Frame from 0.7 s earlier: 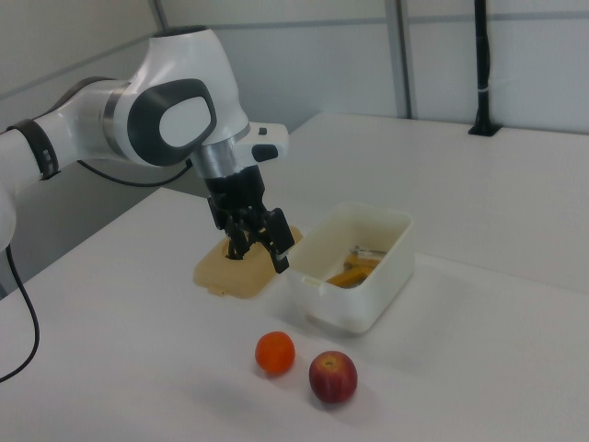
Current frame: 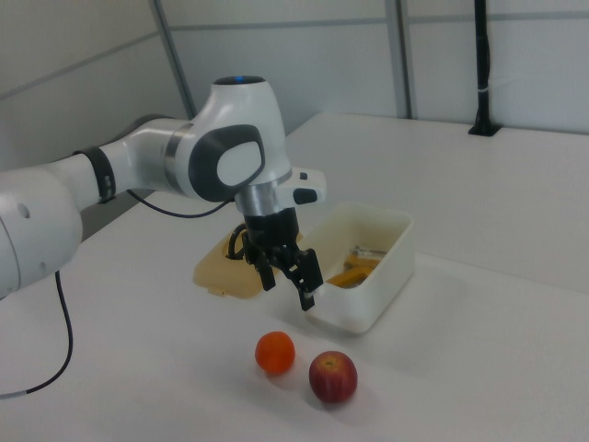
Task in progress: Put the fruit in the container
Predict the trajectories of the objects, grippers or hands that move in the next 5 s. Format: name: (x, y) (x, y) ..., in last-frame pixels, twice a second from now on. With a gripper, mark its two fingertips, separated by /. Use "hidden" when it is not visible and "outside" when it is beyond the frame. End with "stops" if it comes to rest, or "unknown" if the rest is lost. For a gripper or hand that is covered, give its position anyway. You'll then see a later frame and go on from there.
red apple: (333, 377) (333, 377) (333, 377) (336, 333) (339, 276) (345, 246) (353, 263) (362, 259) (368, 252) stops
orange: (275, 353) (275, 353) (275, 353) (275, 353) (275, 353) (275, 353) (275, 353) (275, 353) (275, 353) (275, 353) (281, 341)
gripper: (308, 307)/(273, 289) (337, 346)/(300, 330) (349, 376)/(312, 363) (354, 386)/(320, 372) (369, 323)/(334, 310) (351, 228)/(320, 215) (361, 228)/(329, 209) (331, 262)/(300, 244) (289, 325)/(250, 313) (282, 351)/(243, 343) (295, 365)/(260, 357)

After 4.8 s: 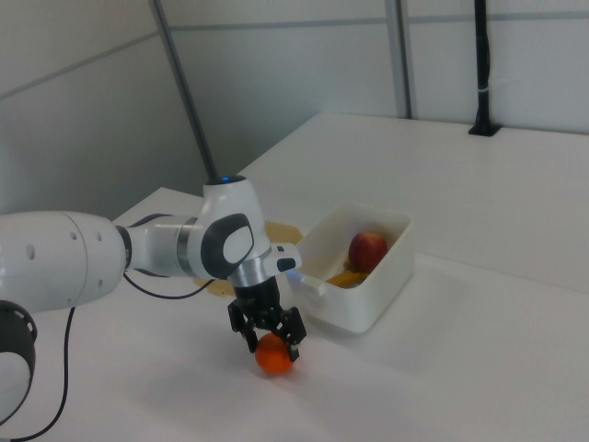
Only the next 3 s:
orange: (275, 353) (291, 319) (307, 285) (323, 251) (343, 264) (354, 272) (354, 272)
gripper: (294, 359)/(257, 352) (296, 355)/(266, 348) (319, 249)/(290, 242) (341, 251)/(311, 241) (333, 257)/(303, 245) (277, 277)/(248, 262) (254, 273)/(222, 256)

